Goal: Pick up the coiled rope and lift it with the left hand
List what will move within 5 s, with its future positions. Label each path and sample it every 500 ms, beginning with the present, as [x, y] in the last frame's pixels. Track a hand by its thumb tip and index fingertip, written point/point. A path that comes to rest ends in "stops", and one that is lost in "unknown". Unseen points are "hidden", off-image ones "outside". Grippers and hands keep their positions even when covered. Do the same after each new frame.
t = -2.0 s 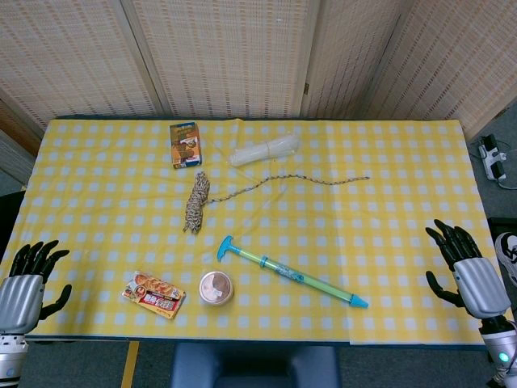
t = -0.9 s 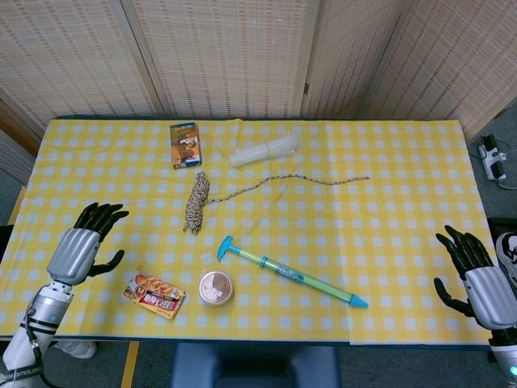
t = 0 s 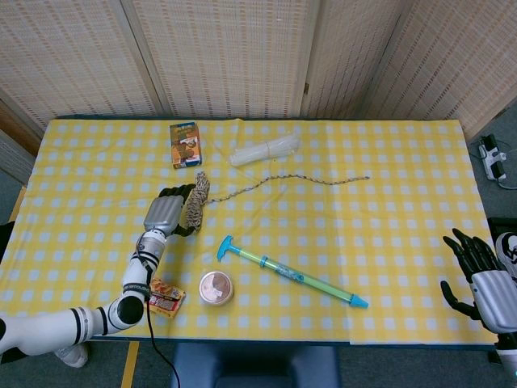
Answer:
coiled speckled rope: [202, 200] [202, 200] [202, 200] [203, 199] [204, 198] [208, 200] [207, 203] [204, 214] [197, 229] [192, 243] [185, 257]
left hand: [194, 228]/[195, 185] [202, 225]/[199, 181] [206, 228]/[200, 186] [195, 224]/[186, 189] [199, 220]/[193, 196] [197, 215]/[194, 200] [196, 217]/[195, 205] [191, 226]/[192, 213] [180, 241]/[184, 227] [172, 254]/[178, 240] [164, 269]/[171, 253]
right hand: [443, 281]/[443, 237] [444, 279]/[445, 235] [448, 279]/[448, 235] [448, 279]/[450, 235] [448, 279]/[450, 235] [448, 279]/[450, 235] [448, 279]/[449, 235] [440, 278]/[440, 234] [418, 272]/[413, 230] [383, 260]/[370, 219] [332, 243]/[313, 208]

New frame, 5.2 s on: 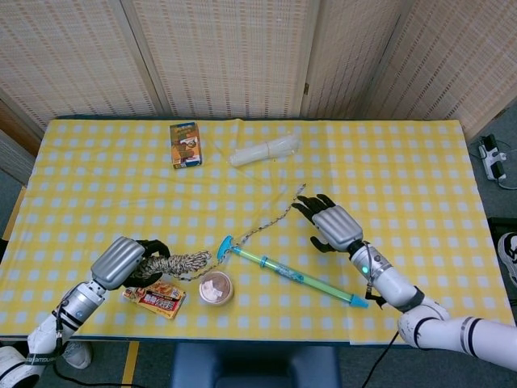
coiled speckled rope: [183, 261] [184, 258] [183, 258] [183, 258] [182, 259] [180, 259] [179, 259] [179, 259] [186, 255] [209, 256] [236, 257]
left hand: [161, 274]/[168, 258] [164, 271]/[170, 255] [164, 270]/[170, 255] [163, 271]/[169, 255] [164, 272]/[169, 256] [163, 272]/[169, 257] [163, 272]/[168, 257] [163, 272]/[168, 256] [169, 267]/[174, 251] [196, 267]/[203, 250] [224, 266]/[231, 250]
right hand: [313, 238]/[292, 205] [292, 232]/[273, 210] [284, 226]/[269, 209] [281, 224]/[269, 209] [282, 223]/[272, 209] [283, 221]/[274, 210] [283, 220]/[276, 210] [283, 219]/[277, 211] [284, 215]/[279, 209] [281, 212]/[280, 207] [260, 215]/[260, 210]

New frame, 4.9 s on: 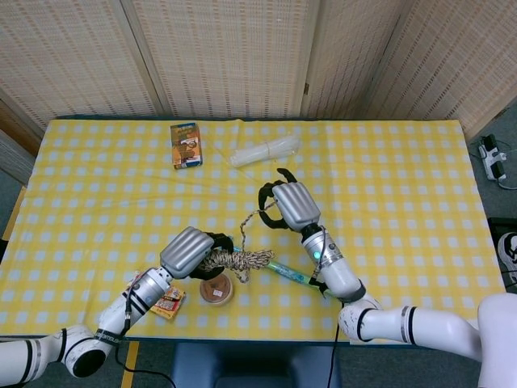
coiled speckled rope: [236, 259] [239, 243] [224, 212] [208, 188] [216, 202] [237, 233] [245, 252] [238, 242] [225, 222] [216, 208] [221, 219]
left hand: [223, 268]/[231, 251] [228, 253]/[232, 238] [218, 223]/[217, 207] [203, 201]/[200, 183] [208, 216]/[207, 196] [225, 248]/[229, 226] [235, 263]/[241, 245] [227, 251]/[232, 235] [220, 233]/[219, 216] [210, 220]/[209, 203] [214, 232]/[214, 212]
right hand: [262, 213]/[262, 209] [252, 227]/[252, 223] [263, 246]/[262, 242] [282, 247]/[282, 242] [282, 233]/[283, 228] [272, 218]/[272, 214] [255, 215]/[256, 211] [246, 237]/[246, 232] [248, 249]/[250, 244] [252, 245]/[254, 240] [258, 233]/[256, 216]

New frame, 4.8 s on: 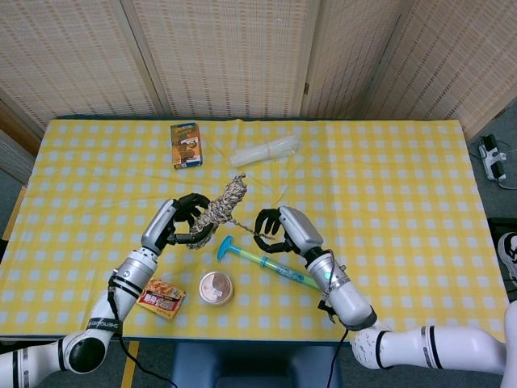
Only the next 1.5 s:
coiled speckled rope: [218, 212] [226, 231] [215, 228] [205, 222]
left hand: [212, 225]/[211, 205] [216, 244]/[218, 223] [208, 240]/[209, 220] [199, 233]/[199, 215]
right hand: [256, 237]/[257, 232] [261, 226]/[255, 193] [311, 222]/[305, 181] [383, 242]/[379, 201]

